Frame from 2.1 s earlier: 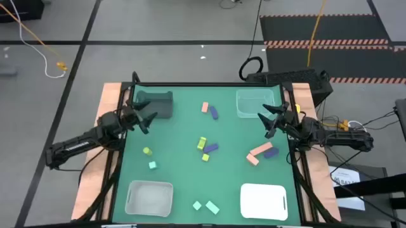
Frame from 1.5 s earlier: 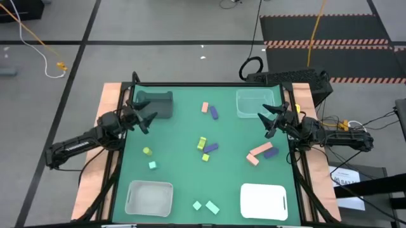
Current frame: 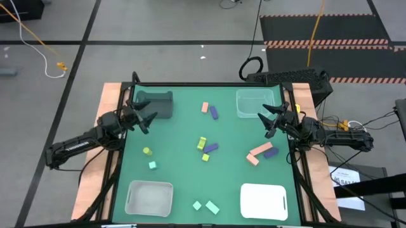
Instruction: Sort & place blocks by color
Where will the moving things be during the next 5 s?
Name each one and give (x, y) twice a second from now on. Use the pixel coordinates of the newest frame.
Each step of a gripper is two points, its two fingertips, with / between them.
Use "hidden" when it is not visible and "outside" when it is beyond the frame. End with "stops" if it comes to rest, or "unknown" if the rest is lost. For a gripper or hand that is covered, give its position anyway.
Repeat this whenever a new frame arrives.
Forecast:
robot's right gripper: (256, 116)/(261, 108) (256, 116)/(261, 108) (256, 116)/(261, 108) (256, 115)/(261, 107) (255, 117)/(259, 109) (251, 119)/(255, 111) (247, 118)/(252, 110) (241, 125)/(245, 117) (249, 151)/(252, 145) (258, 150)/(259, 141) (259, 154)/(259, 145)

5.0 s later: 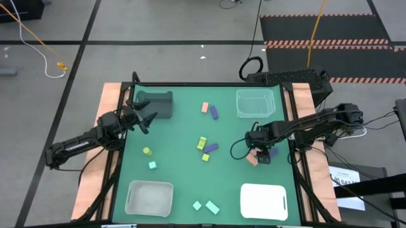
long pink block: (261, 149) (261, 149) (263, 150) hidden hidden (226, 124) (237, 110) (248, 95) (253, 93) (254, 99) (255, 103)
robot's left gripper: (151, 102)/(158, 113) (151, 102)/(158, 113) (151, 102)/(158, 113) (151, 102)/(158, 113) (151, 102)/(158, 113) (148, 98)/(155, 109) (145, 96)/(151, 106) (144, 95)/(149, 104) (143, 94)/(148, 103) (143, 94)/(147, 103) (150, 101)/(149, 110)
robot's right gripper: (259, 154)/(259, 145) (256, 155)/(256, 148) (254, 151)/(255, 146) (227, 138)/(228, 134) (220, 133)/(220, 127) (220, 132)/(220, 127) (230, 105)/(233, 101) (246, 89)/(251, 87) (251, 96)/(258, 94) (242, 92)/(251, 88) (234, 94)/(242, 89)

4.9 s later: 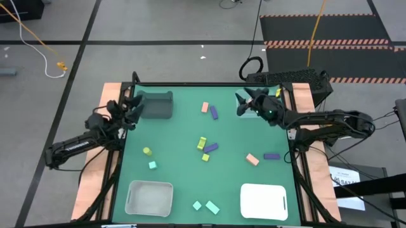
yellow cylinder block: (147, 151) (147, 151) (147, 151) hidden hidden hidden (193, 135) hidden hidden hidden hidden
robot's left gripper: (145, 97)/(145, 107) (163, 110)/(164, 120) (158, 137)/(163, 146) (142, 147)/(151, 156) (145, 150)/(150, 154) (158, 145)/(161, 148) (196, 133)/(196, 139) (196, 127)/(197, 133) (177, 107)/(181, 111) (156, 98)/(161, 99) (149, 103)/(158, 105)

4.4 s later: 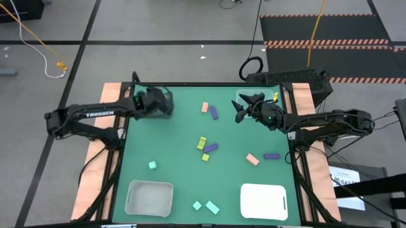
short pink block: (252, 160) (252, 160) (252, 160) (252, 160) (252, 160) (252, 160) (252, 160) (235, 147) (216, 130) (216, 125) hidden
robot's left gripper: (159, 98)/(164, 99) (150, 103)/(156, 105) (158, 98)/(166, 100) (184, 107)/(188, 111) (188, 121)/(191, 126) (189, 125)/(191, 130) (188, 125)/(191, 131) (188, 125)/(191, 131) (190, 125)/(192, 131) (192, 129)/(193, 136) (192, 130)/(193, 137)
robot's right gripper: (232, 100)/(239, 95) (232, 100)/(239, 95) (232, 98)/(239, 93) (229, 104)/(234, 98) (236, 132)/(242, 126) (246, 156)/(253, 151) (249, 161)/(253, 157) (227, 150)/(230, 146) (212, 130)/(214, 125) (215, 123)/(217, 119) (232, 108)/(236, 106)

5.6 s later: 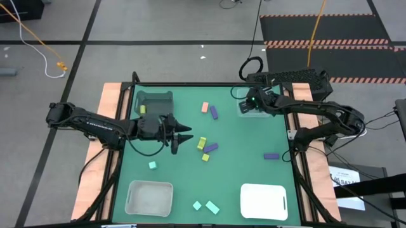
mint green cube: (153, 165) hidden hidden hidden hidden hidden hidden hidden hidden hidden (198, 143)
robot's left gripper: (192, 130)/(193, 136) (185, 138)/(187, 144) (154, 162)/(155, 169) (152, 160)/(153, 167) (161, 156)/(161, 163) (158, 158)/(162, 164) (147, 160)/(155, 168) (145, 161)/(152, 172) (149, 162)/(152, 166) (155, 165)/(158, 169) (187, 148)/(189, 153)

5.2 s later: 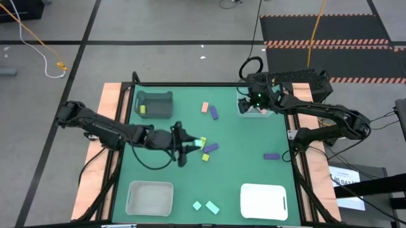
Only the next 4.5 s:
robot's left gripper: (200, 140)/(201, 146) (204, 134)/(205, 140) (204, 144)/(204, 151) (172, 188)/(173, 192) (155, 190)/(157, 195) (156, 193)/(162, 203) (169, 204)/(171, 213) (180, 196)/(176, 208) stops
robot's right gripper: (238, 99)/(246, 95) (231, 84)/(238, 80) (222, 103)/(226, 96) (219, 131)/(219, 122) (221, 161)/(217, 150) (217, 181)/(215, 168) (209, 193)/(209, 180) (208, 206)/(210, 194) (209, 213)/(210, 201) (212, 208)/(212, 198)

